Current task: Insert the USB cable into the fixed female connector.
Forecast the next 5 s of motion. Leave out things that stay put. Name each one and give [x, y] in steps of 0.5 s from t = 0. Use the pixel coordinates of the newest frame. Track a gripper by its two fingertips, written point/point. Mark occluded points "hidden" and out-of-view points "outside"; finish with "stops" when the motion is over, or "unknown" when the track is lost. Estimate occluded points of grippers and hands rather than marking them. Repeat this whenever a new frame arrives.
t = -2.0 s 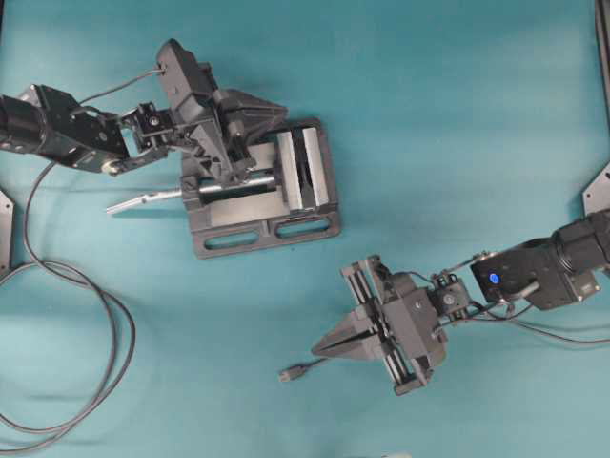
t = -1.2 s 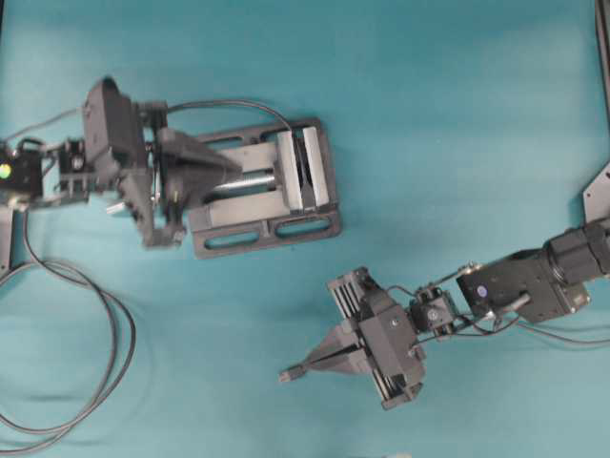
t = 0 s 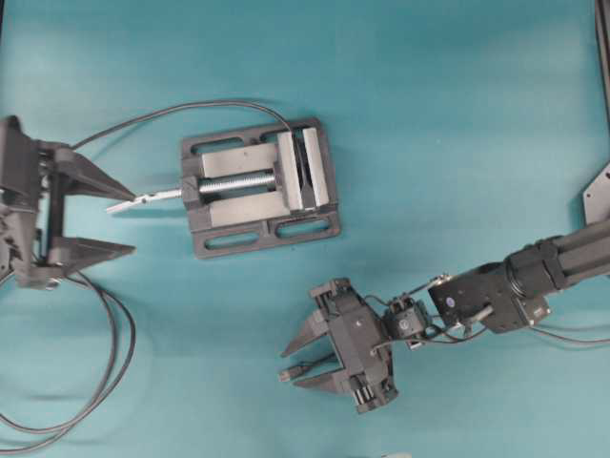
black USB cable plug: [293, 372] [293, 372] [293, 372] [293, 372] [295, 373] [301, 373] [303, 370] [299, 342] [304, 309] [314, 275] [326, 257]
robot's left gripper: [137, 190]/[137, 256] [111, 197]/[111, 260] [109, 195]/[110, 258] [104, 197]/[105, 259] [96, 196]/[95, 257] [94, 197]/[95, 257] [86, 205]/[89, 258] stops
robot's right gripper: [302, 391]/[286, 354] [309, 394]/[295, 357] [313, 397]/[299, 360] [309, 388]/[300, 365] [310, 384]/[304, 368] [317, 384]/[310, 367] [314, 378]/[309, 361] [305, 363]/[303, 345] [300, 319]/[306, 303] [312, 279]/[325, 268] [322, 266]/[337, 259]

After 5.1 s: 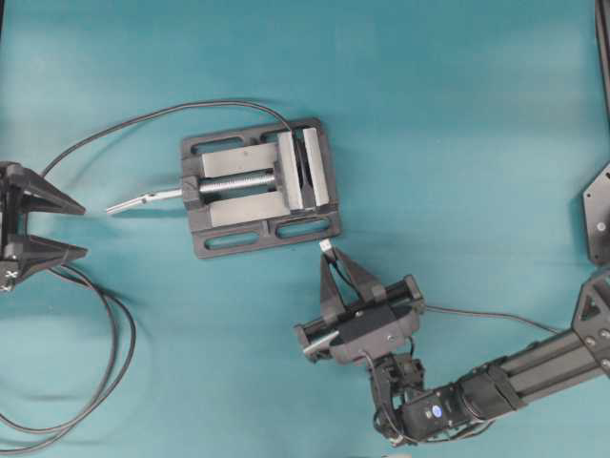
black USB cable plug: [329, 252] [320, 240] [316, 233] [315, 228] [313, 225] [313, 222] [314, 221] [313, 221] [313, 218] [312, 214] [312, 213]
robot's right gripper: [323, 261]/[338, 254] [314, 247]/[330, 241] [309, 240]/[325, 235] [307, 234]/[324, 229] [307, 228]/[323, 224] [304, 228]/[320, 224] [308, 225]/[324, 222] [307, 224]/[324, 221] [305, 220]/[322, 217] [305, 215]/[322, 212] [304, 207]/[321, 204]

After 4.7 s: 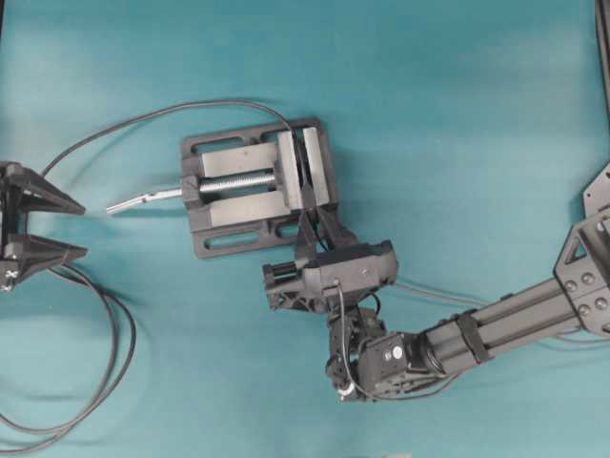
robot's right gripper: [305, 207]/[322, 204] [303, 206]/[320, 203] [302, 204]/[319, 200] [302, 203]/[318, 200] [299, 205]/[316, 201] [298, 207]/[314, 203] [295, 209]/[315, 204] [290, 217]/[326, 207] [296, 250]/[332, 239] [333, 237]/[368, 223] [366, 213]/[392, 188]

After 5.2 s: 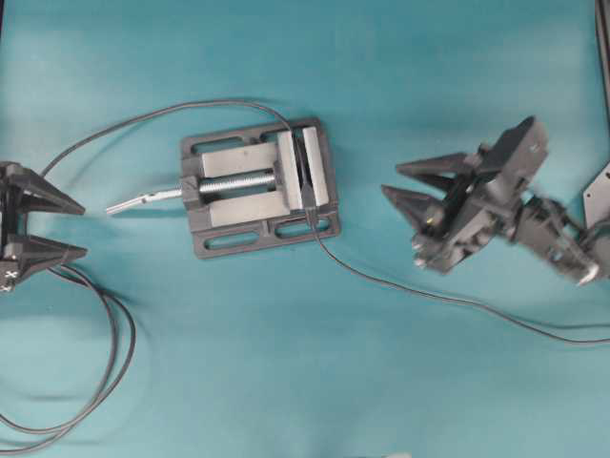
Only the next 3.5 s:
robot's right gripper: [383, 191]/[405, 163] [446, 166]/[458, 131] [482, 193]/[486, 154] [510, 175]/[517, 135] [507, 188]/[512, 148] [502, 221]/[502, 181] [521, 230]/[517, 188] [522, 236]/[517, 194]

